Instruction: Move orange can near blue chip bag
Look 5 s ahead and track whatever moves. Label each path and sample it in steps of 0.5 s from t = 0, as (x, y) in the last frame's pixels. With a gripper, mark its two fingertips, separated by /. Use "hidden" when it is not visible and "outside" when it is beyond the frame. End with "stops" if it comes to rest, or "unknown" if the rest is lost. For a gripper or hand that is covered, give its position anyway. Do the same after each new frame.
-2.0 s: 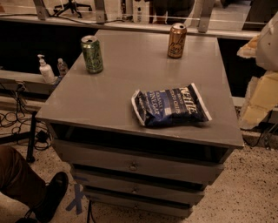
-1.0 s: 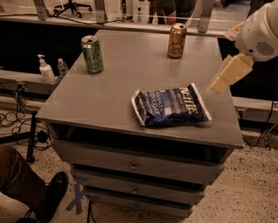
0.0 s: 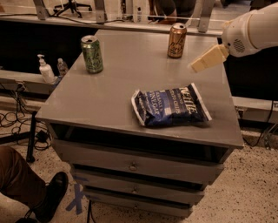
orange can: (177, 41) (177, 41) (177, 41) (177, 41) (177, 41) (177, 41) (178, 40) (179, 39) (179, 40) (181, 38) (182, 37)
robot gripper: (190, 68)/(223, 27) (181, 61)/(215, 28) (172, 54)/(207, 29) (169, 51)/(200, 30) (165, 48)/(194, 31) (164, 46)/(188, 30) (166, 42)/(182, 31) (170, 40)/(178, 33) (170, 41)/(178, 34) (172, 39)/(180, 31) (172, 38)/(181, 30)

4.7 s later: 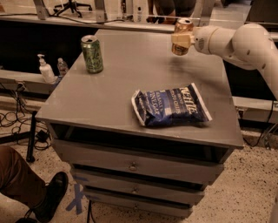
orange can: (182, 37) (184, 38) (189, 46) (195, 56) (205, 65) (207, 68) (210, 71) stops
robot gripper: (172, 38)/(181, 30) (173, 39)/(182, 31) (178, 48)/(187, 39) (185, 58)/(194, 48) (194, 68)/(202, 57) (197, 70)/(205, 60) (199, 73)/(208, 63) (199, 74)/(208, 64) (199, 74)/(208, 64) (196, 76)/(209, 63) (190, 81)/(212, 60)

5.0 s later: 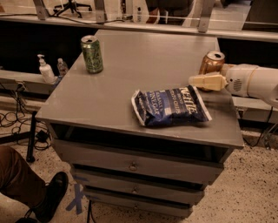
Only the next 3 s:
robot gripper: (190, 81)/(212, 60) (189, 85)/(219, 59) (190, 85)/(220, 60) (192, 82)/(223, 58) (195, 80)/(227, 57) (208, 79)/(244, 57) (231, 77)/(274, 54)

